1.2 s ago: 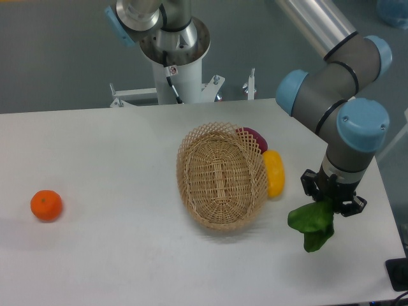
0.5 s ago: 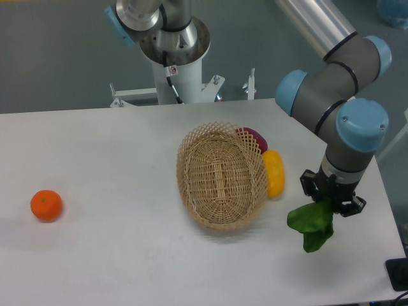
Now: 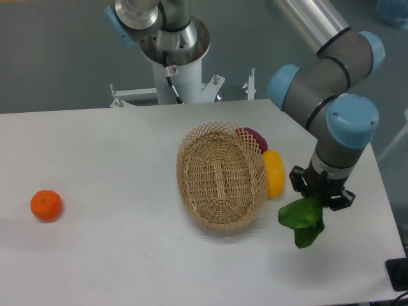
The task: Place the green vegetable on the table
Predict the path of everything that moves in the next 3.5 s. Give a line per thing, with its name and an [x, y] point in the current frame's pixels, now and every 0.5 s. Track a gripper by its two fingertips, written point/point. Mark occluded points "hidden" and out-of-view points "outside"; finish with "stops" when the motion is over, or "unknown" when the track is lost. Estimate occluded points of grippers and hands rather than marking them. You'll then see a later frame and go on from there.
green leafy vegetable: [304, 218] [290, 216] [293, 208] [308, 195] [316, 187] [314, 188] [316, 196] [317, 203]
gripper: [319, 206]/[309, 201] [303, 204]/[293, 198] [292, 201]/[282, 196] [318, 184]/[308, 179] [325, 174]/[316, 169] [323, 179]/[311, 173] [338, 178]/[306, 164] [345, 177]/[312, 163]

